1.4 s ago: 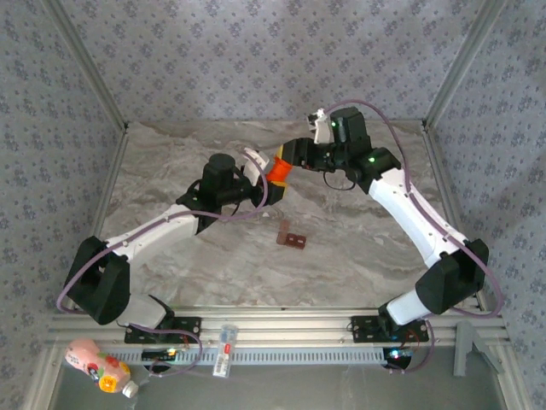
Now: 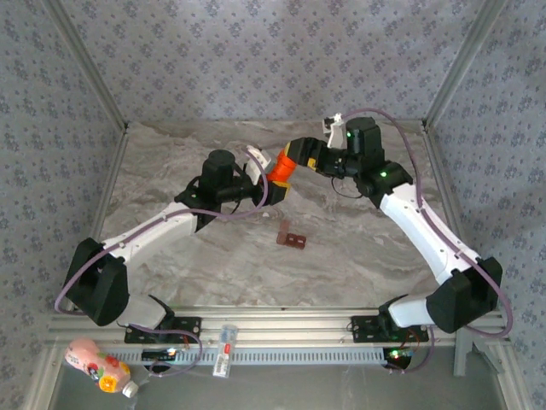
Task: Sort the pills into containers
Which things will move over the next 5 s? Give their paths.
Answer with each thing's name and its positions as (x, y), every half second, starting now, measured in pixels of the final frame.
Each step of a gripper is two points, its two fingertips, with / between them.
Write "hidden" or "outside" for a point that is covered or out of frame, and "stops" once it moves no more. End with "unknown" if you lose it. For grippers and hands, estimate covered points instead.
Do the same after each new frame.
robot's right gripper: (286, 150)/(302, 158) (282, 152)/(296, 158) (279, 155)/(294, 160) (284, 156)/(292, 158) (288, 165)/(295, 161) (298, 151)/(313, 158) (281, 154)/(299, 160) (284, 157)/(292, 157) (288, 163)/(297, 156) (290, 146)/(308, 151) (283, 149)/(301, 155)

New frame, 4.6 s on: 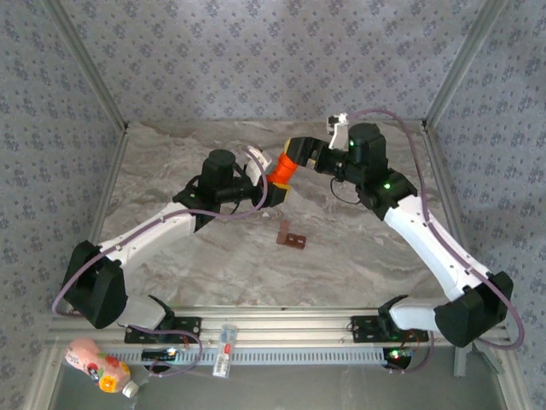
robot's right gripper: (287, 145)/(306, 150) (282, 150)/(299, 156) (284, 152)/(293, 154) (284, 160)/(293, 156) (305, 147)/(318, 156) (288, 149)/(304, 156) (282, 155)/(292, 159) (287, 161)/(292, 159) (299, 149)/(311, 151) (294, 152)/(311, 160) (287, 152)/(303, 159)

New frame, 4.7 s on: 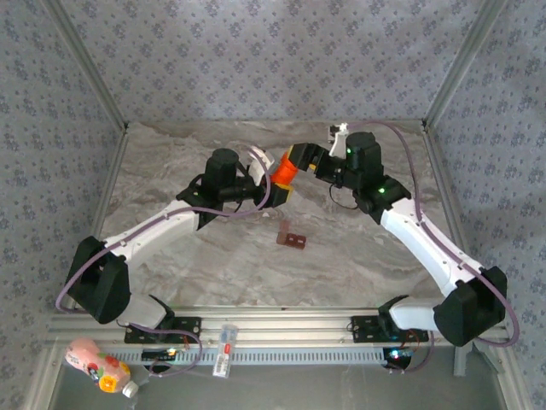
robot's right gripper: (289, 152)/(306, 160) (282, 152)/(298, 158) (287, 155)/(295, 157) (290, 160)/(293, 157) (291, 155)/(300, 153) (284, 154)/(301, 160) (285, 154)/(300, 159) (290, 157)/(297, 157) (295, 159)/(303, 156) (314, 141)/(334, 148) (346, 142)/(370, 155)

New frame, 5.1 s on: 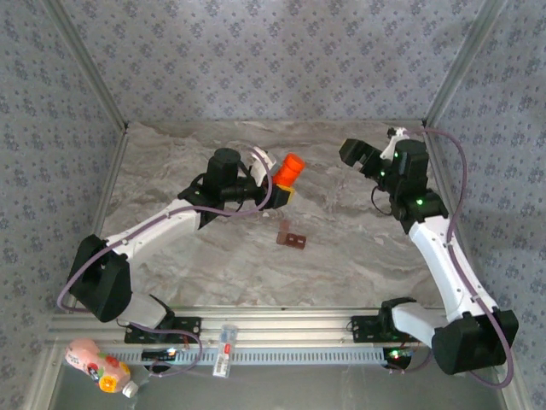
robot's right gripper: (346, 144)/(370, 156) (321, 145)/(342, 154) (288, 151)/(307, 158) (286, 154)/(299, 160) (289, 153)/(297, 153) (292, 153)/(299, 152) (299, 144)/(314, 153) (286, 152)/(302, 160) (288, 154)/(297, 157) (292, 158)/(297, 156) (296, 159)/(299, 156)

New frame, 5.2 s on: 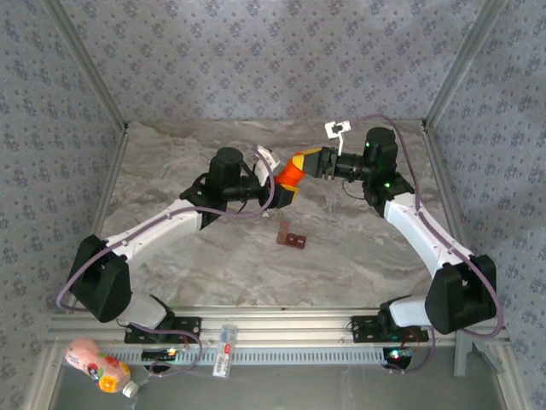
orange bottle cap: (298, 161) (296, 159) (295, 160) (295, 159) (299, 173) (303, 188) (309, 224) (317, 248) (319, 251) hidden (318, 250)
robot's left gripper: (290, 178)/(298, 190) (288, 177)/(295, 188) (287, 176)/(295, 188) (287, 176)/(295, 188) (287, 177)/(295, 188) (288, 177)/(296, 188) (288, 177)/(296, 188) (286, 179)/(294, 190) (283, 182)/(291, 193) stops
robot's right gripper: (296, 158)/(299, 156) (299, 152)/(312, 152) (296, 149)/(314, 160) (290, 153)/(301, 158) (293, 158)/(299, 155) (303, 147)/(316, 148) (313, 144)/(330, 155) (324, 193)/(344, 202) (318, 242)/(343, 242) (315, 255)/(339, 251) (312, 251)/(332, 247)

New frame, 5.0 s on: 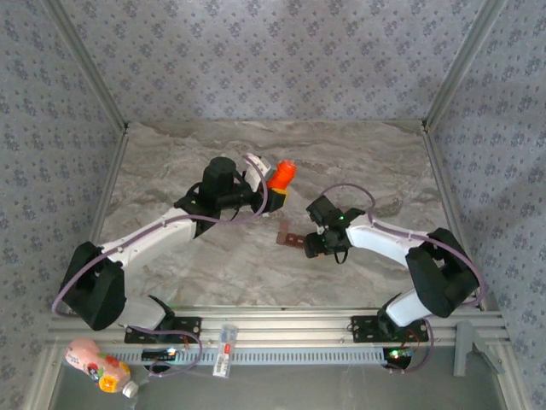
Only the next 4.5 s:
orange pill bottle: (281, 177) (279, 177) (274, 181) (267, 187) (263, 191) (258, 195) (258, 195) (262, 223) (264, 241) (266, 247)
orange bottle cap: (318, 250) (343, 214) (343, 212) (343, 210) (343, 210) (343, 209) (343, 209) hidden hidden hidden
robot's left gripper: (279, 182)/(288, 193) (278, 181)/(287, 192) (275, 183)/(284, 194) (260, 197)/(271, 207) (256, 198)/(267, 208) (256, 199)/(267, 208) (256, 200)/(266, 209) (259, 231)/(268, 239) (259, 248)/(269, 256) (262, 255)/(271, 262)
robot's right gripper: (312, 250)/(331, 246) (331, 231)/(347, 232) (333, 210)/(353, 212) (299, 244)/(323, 237) (301, 258)/(325, 251) (304, 249)/(328, 244) (303, 242)/(327, 238) (306, 230)/(321, 232) (301, 232)/(314, 233) (300, 234)/(313, 234)

